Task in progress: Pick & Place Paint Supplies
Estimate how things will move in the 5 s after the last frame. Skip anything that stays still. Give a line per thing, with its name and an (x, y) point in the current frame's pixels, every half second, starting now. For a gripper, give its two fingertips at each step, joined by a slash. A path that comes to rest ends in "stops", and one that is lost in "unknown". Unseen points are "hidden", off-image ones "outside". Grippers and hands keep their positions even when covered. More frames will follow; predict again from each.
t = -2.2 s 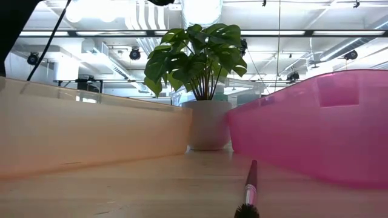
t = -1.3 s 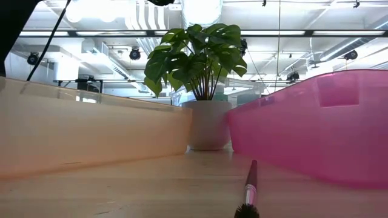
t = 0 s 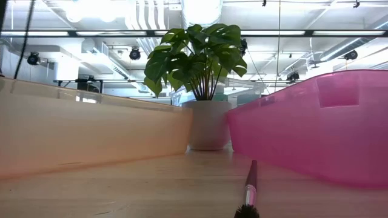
dark flat rectangular case: hidden hidden (207, 2) (200, 23) (202, 36) (210, 25) (225, 13) (243, 3) (257, 0) (260, 0) (257, 5)
robot's left gripper: outside outside outside (187, 14)/(191, 7) (192, 36)/(196, 30) (193, 41)/(197, 36) outside outside outside outside outside
robot's right gripper: outside outside outside outside/(304, 7) outside/(302, 17) outside/(296, 13) outside outside outside outside outside

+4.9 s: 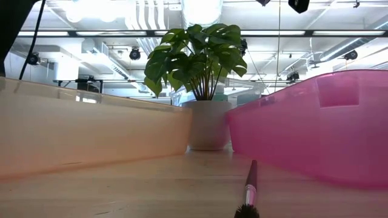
dark flat rectangular case: (262, 0) (239, 27) (215, 54) (212, 75) (213, 83) (214, 88) (214, 90) (216, 91) hidden hidden hidden
robot's left gripper: outside (201, 3)/outside (203, 28)/(207, 23) (199, 53)/(203, 49) (200, 70)/(205, 67) (202, 78)/(207, 76) (202, 80)/(208, 77) (201, 78)/(209, 74) (199, 65)/(208, 60) (178, 40)/(185, 33) (131, 43)/(132, 37)

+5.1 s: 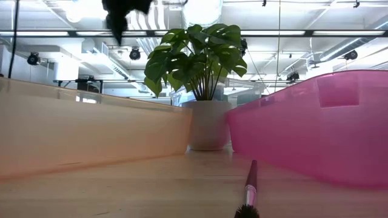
robot's left gripper: (119, 49)/(120, 43) (95, 89)/(106, 83) (109, 106)/(113, 105) (99, 120)/(99, 122) (99, 127)/(93, 128) (102, 133)/(96, 134) (101, 139)/(94, 140) (97, 143)/(90, 145) (89, 147)/(89, 147) (87, 134)/(87, 134) (88, 117)/(88, 117)

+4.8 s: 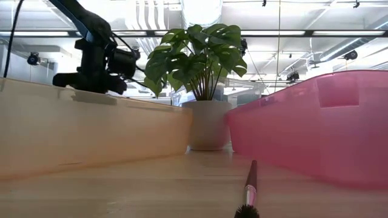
flat red painting tool: hidden (99, 87) (119, 32) hidden hidden hidden (308, 1) (308, 8) hidden hidden hidden
robot's left gripper: (87, 126)/(87, 126) (103, 91)/(103, 91) (118, 27)/(118, 27) outside outside outside outside (295, 23)/(298, 19) (290, 29)/(306, 5) outside outside

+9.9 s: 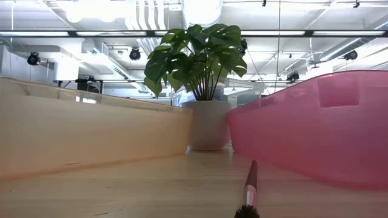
flat red painting tool: hidden hidden hidden (316, 16) (320, 13) (324, 11) hidden hidden hidden hidden hidden
robot's right gripper: outside outside outside outside outside outside outside (298, 89)/(307, 92) (301, 122)/(314, 125) (312, 134)/(328, 137) (307, 136)/(323, 140)

